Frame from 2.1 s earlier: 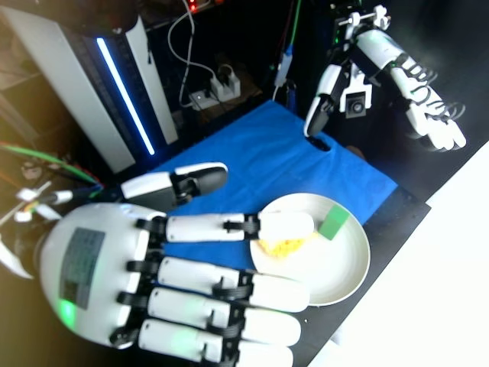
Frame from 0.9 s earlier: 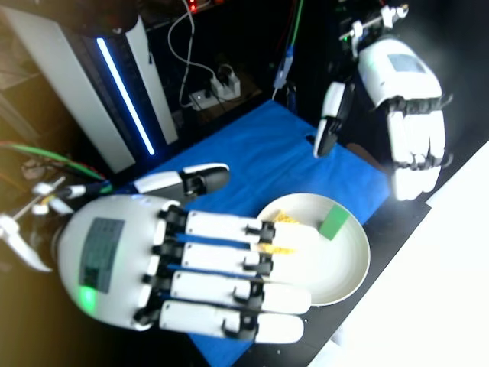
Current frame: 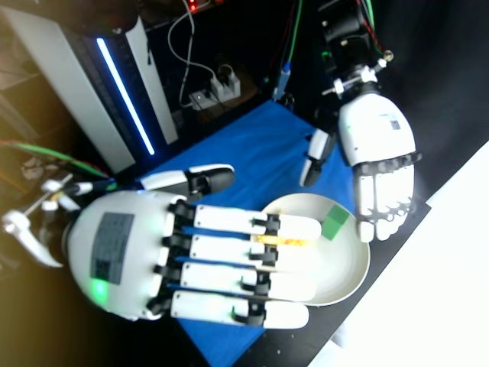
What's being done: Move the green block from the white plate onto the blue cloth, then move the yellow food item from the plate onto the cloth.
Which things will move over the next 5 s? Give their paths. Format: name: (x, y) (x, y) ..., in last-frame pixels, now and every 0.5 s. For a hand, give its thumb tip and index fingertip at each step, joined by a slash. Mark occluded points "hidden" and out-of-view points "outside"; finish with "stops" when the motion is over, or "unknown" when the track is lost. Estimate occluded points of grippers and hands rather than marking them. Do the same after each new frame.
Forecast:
green block: (333, 222) (333, 222) (333, 222) (333, 222) (333, 222) (333, 221) (332, 212) (338, 201) (338, 187) (329, 164) (306, 151)
left robot hand: (232, 174)/(319, 229) (234, 170)/(323, 217) (234, 164)/(324, 206) (235, 163)/(323, 200) (241, 167)/(324, 195) (238, 162)/(321, 190) (237, 158)/(322, 186) (237, 158)/(320, 182) (238, 158)/(321, 183) (238, 155)/(322, 178) (238, 155)/(321, 177)
right robot hand: (305, 185)/(366, 240) (306, 195)/(365, 246) (307, 200)/(359, 248) (309, 202)/(355, 252) (314, 203)/(352, 255) (316, 206)/(346, 251) (322, 205)/(338, 231) (325, 201)/(343, 221) (325, 186)/(345, 203) (311, 162)/(329, 175) (292, 149)/(298, 161)

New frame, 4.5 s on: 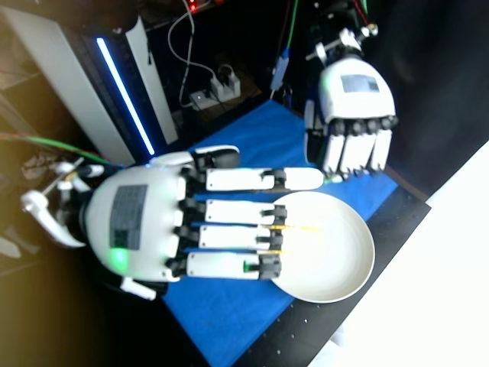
green block: (329, 164) (306, 151) (292, 143) (293, 147) (297, 154) stops
left robot hand: (238, 155)/(322, 178) (238, 155)/(321, 177) (238, 155)/(321, 175) (237, 153)/(323, 172) (238, 155)/(324, 174) (243, 162)/(325, 179) (246, 171)/(328, 190) (259, 192)/(345, 208) (280, 206)/(366, 215) (290, 210)/(368, 216) (290, 213)/(363, 218)
right robot hand: (311, 162)/(329, 175) (292, 149)/(298, 161) (281, 141)/(280, 153) (283, 145)/(280, 159) (286, 152)/(281, 168) (283, 153)/(279, 174) (275, 142)/(284, 171) (289, 132)/(335, 166) (326, 143)/(413, 180) (337, 148)/(435, 185) (339, 148)/(429, 186)

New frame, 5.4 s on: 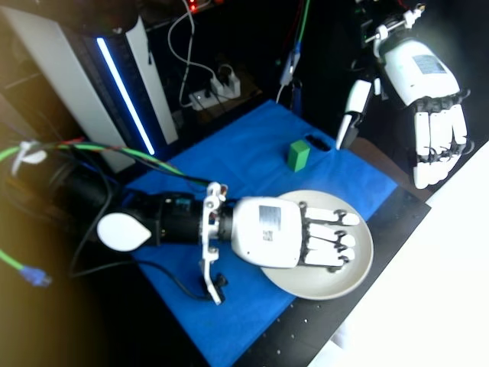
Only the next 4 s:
yellow food wedge: (287, 232) (281, 235) (280, 239) (280, 234) (275, 213) (244, 192) (210, 193) (206, 208) (212, 215)
left robot hand: (287, 216)/(358, 220) (279, 218)/(350, 227) (275, 220)/(319, 235) (276, 214)/(311, 224) (270, 191)/(308, 191) (238, 171)/(272, 162) (206, 172)/(236, 163) (200, 179)/(239, 162) (203, 177)/(255, 148)

